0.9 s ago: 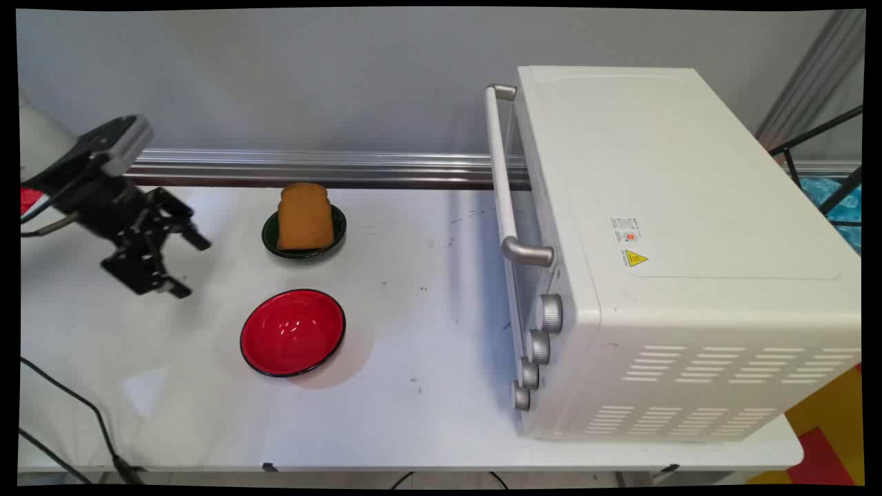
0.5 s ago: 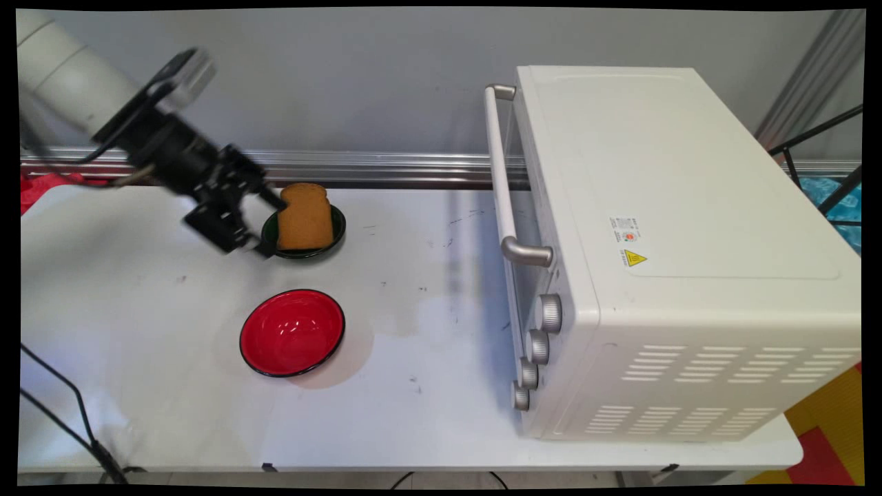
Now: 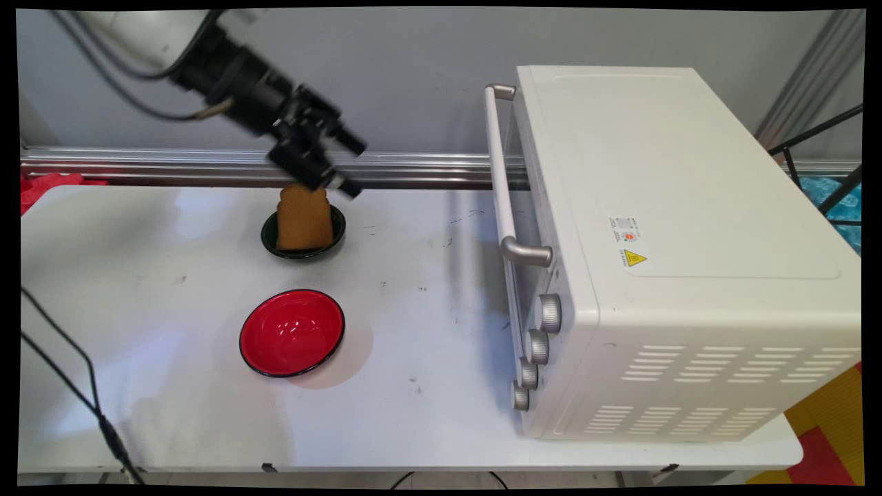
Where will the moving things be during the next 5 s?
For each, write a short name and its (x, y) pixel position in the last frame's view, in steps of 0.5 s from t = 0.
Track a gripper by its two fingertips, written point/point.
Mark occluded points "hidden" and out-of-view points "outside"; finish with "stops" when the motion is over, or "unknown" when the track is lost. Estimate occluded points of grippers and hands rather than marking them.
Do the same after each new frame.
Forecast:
oven door with white handle: (518, 219) (518, 219) (518, 219) (518, 219) (518, 219) (518, 219) (518, 219) (518, 219) (514, 220) (498, 222) (478, 226)
black robot gripper: (357, 192)/(362, 150) (429, 149)/(428, 109) (474, 138)/(470, 99) (496, 135)/(493, 112) (504, 137)/(496, 119) (512, 144)/(500, 128) (519, 153)/(506, 135) (518, 160)/(507, 142) (511, 167)/(501, 149) (487, 178)/(478, 161) (452, 195)/(444, 178)

